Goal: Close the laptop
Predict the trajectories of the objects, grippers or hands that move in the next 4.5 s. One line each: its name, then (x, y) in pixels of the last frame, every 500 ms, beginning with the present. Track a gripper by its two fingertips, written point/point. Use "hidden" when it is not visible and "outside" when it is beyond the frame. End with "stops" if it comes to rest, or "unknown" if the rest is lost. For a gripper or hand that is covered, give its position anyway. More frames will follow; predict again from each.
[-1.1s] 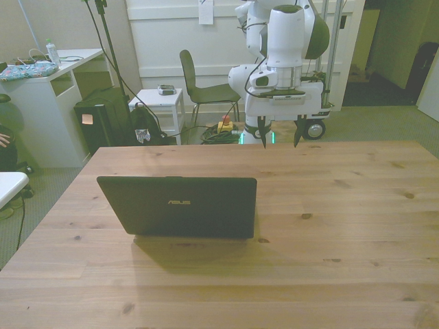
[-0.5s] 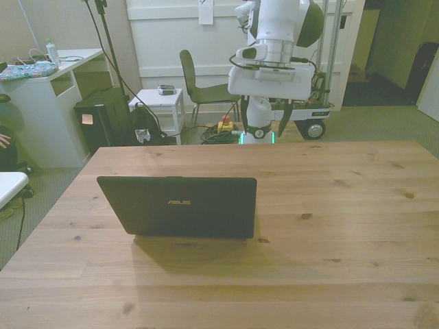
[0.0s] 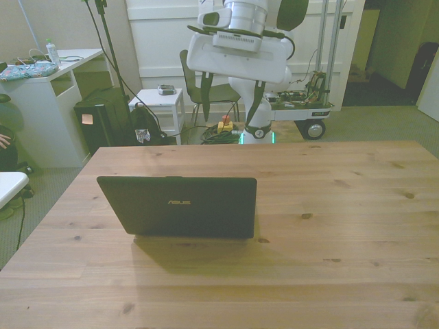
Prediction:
black ASUS laptop: (182, 206) (182, 206) (182, 206) (182, 206) (182, 206) (183, 205) (185, 200) (188, 196) (191, 200) (193, 202)
robot gripper: (206, 121)/(246, 125) (160, 144)/(203, 150) (140, 185)/(185, 192) (145, 193)/(179, 198) (153, 197)/(174, 200) (163, 195)/(174, 197) (177, 179)/(184, 180) (191, 166)/(194, 166) (202, 176)/(204, 176) (209, 183)/(212, 183)

